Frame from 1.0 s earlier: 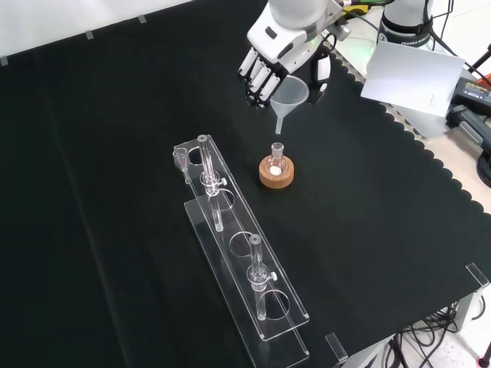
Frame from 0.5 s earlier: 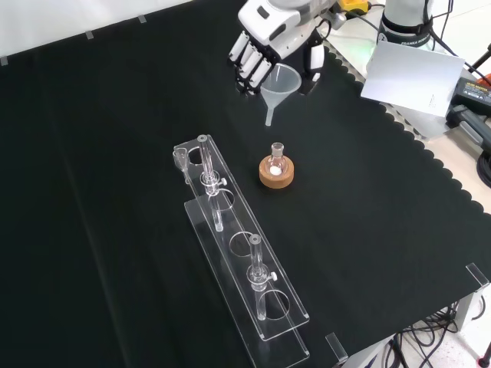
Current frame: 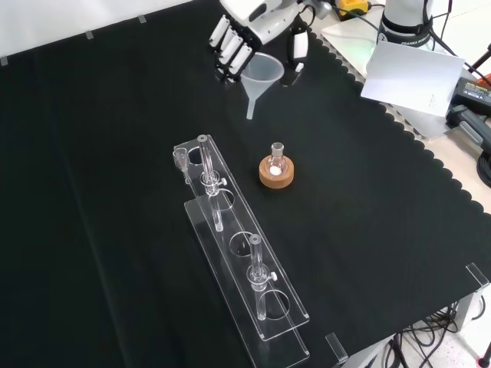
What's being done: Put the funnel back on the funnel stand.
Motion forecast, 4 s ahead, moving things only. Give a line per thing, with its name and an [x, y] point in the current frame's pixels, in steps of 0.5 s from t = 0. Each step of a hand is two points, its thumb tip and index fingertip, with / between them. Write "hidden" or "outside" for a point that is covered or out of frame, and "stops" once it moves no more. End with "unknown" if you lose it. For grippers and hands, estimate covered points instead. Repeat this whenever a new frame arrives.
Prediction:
translucent plastic funnel: [261, 78] [245, 79] [225, 91] [209, 103] [205, 114] [202, 128] [200, 141] [196, 146] [195, 146]
five-fingered robot hand: [286, 83]/[232, 82] [272, 84]/[216, 84] [252, 96]/[196, 99] [236, 108]/[179, 113] [232, 117]/[175, 124] [229, 130]/[172, 138] [235, 140]/[170, 148] [251, 136]/[170, 143] [272, 107]/[182, 106]

